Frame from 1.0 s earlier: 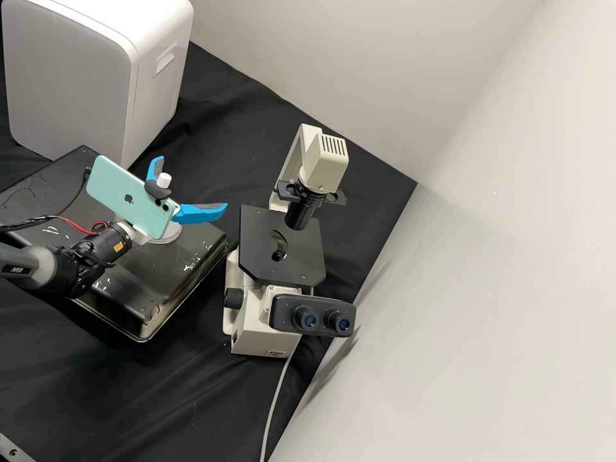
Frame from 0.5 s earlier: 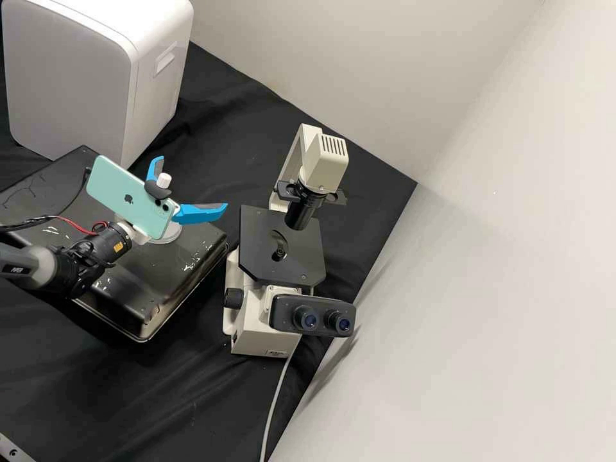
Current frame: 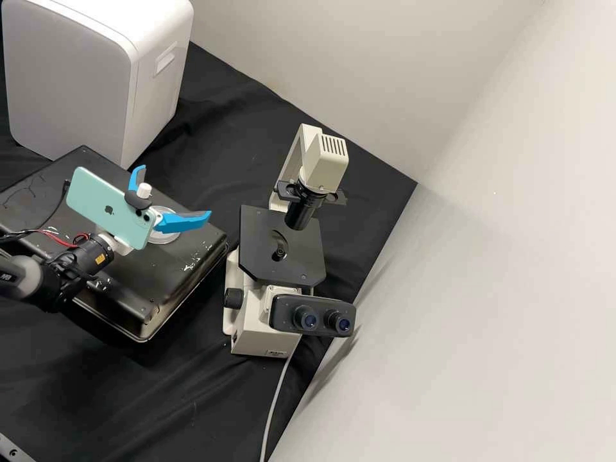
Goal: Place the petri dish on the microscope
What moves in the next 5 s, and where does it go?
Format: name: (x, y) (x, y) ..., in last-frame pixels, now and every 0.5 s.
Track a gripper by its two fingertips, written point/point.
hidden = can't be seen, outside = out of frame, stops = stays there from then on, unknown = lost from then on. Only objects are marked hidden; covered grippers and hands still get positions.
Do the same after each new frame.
clear petri dish: (158, 224) (158, 224) (158, 224) (158, 224) (161, 223) (164, 223) (164, 224) (165, 224) (167, 226) (172, 229) (182, 222)
blue two-finger gripper: (145, 166)/(211, 212) (135, 183)/(199, 228) (131, 199)/(195, 241) (137, 197)/(200, 239) (141, 193)/(203, 236) (144, 193)/(203, 234) (148, 194)/(202, 232) (151, 195)/(201, 231) (154, 197)/(202, 233) (160, 198)/(208, 237) (172, 190)/(219, 232)

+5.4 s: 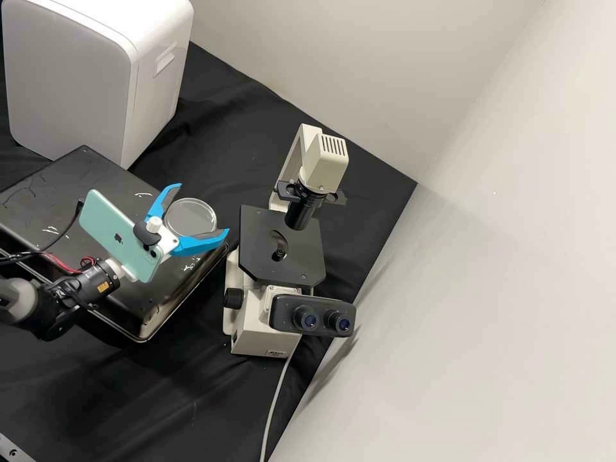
clear petri dish: (191, 218) (212, 226) (234, 234) (248, 238) (262, 234) (268, 232) stops
blue two-finger gripper: (181, 184)/(228, 229) (204, 194)/(247, 239) (229, 201)/(270, 248) (244, 206)/(283, 253) (256, 203)/(294, 247) (262, 200)/(300, 244) (263, 199)/(301, 242) (263, 198)/(301, 241) (260, 197)/(301, 241) (255, 194)/(302, 246) (253, 194)/(300, 247)

